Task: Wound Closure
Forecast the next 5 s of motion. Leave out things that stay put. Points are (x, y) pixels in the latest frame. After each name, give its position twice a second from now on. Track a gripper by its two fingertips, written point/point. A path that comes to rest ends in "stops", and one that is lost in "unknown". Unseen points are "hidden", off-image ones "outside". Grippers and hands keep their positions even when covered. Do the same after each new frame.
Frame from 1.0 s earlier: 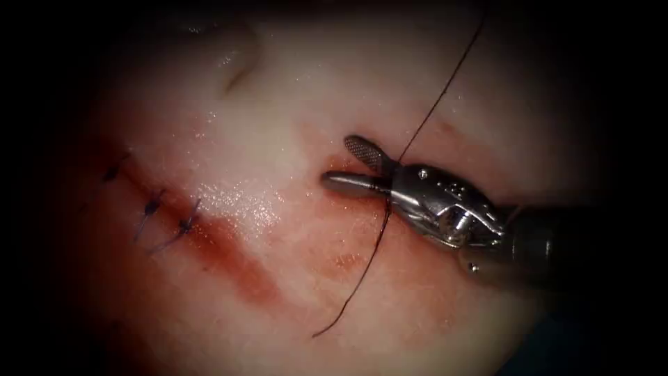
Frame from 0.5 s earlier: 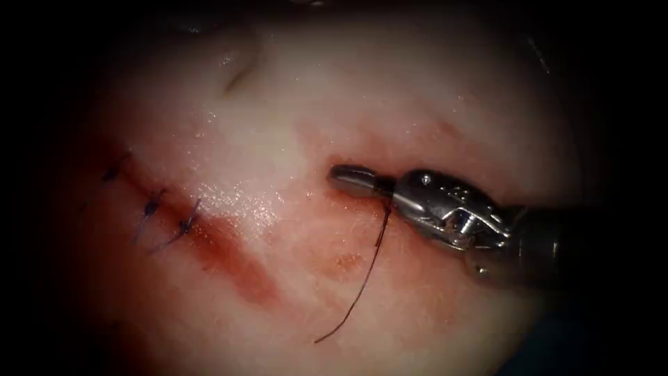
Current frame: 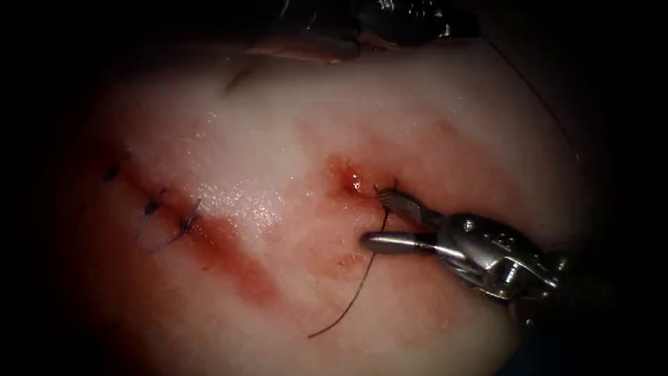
curved suture needle: (381, 26) (364, 45) (346, 64) (335, 75) stops
long black suture thread: (533, 91) (520, 113) (507, 135) (498, 147) stops
short black suture tail: (358, 285) (358, 285) (358, 285) (358, 285) (358, 285) (358, 285) (359, 281) (360, 273) (366, 275) (356, 257) (356, 252)
left gripper: (477, 26)/(477, 33) (458, 22)/(461, 62) (439, 19)/(445, 91) (408, 61)/(414, 157) (362, 166)/(368, 267) (337, 249)/(344, 334) (328, 281)/(333, 338) (329, 279)/(331, 300) (339, 274)/(339, 281) (333, 262)/(333, 269) (338, 265)/(338, 274)
right gripper: (379, 193)/(361, 240) (378, 219)/(359, 269) (376, 244)/(357, 297) (399, 251)/(380, 307) (448, 235)/(430, 292) (457, 231)/(439, 289) (448, 224)/(428, 282) (427, 213)/(405, 273) (398, 187)/(376, 245) (394, 197)/(372, 256) (365, 189)/(343, 248)

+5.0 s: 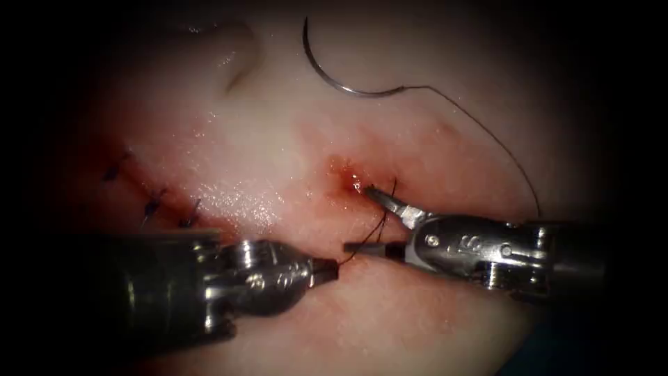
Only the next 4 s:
left gripper: (338, 265)/(338, 274) (340, 266)/(340, 274) (341, 266)/(341, 274) (342, 266)/(342, 275) (339, 263)/(339, 271) (336, 259)/(336, 267) (327, 172)/(337, 237) (328, 144)/(331, 207) (310, 145)/(310, 207)
right gripper: (365, 189)/(343, 248) (357, 186)/(335, 243) (348, 182)/(327, 238) (339, 179)/(318, 233) (347, 179)/(326, 234) (354, 179)/(334, 235) (444, 164)/(421, 226) (481, 172)/(460, 239) (491, 170)/(470, 239)

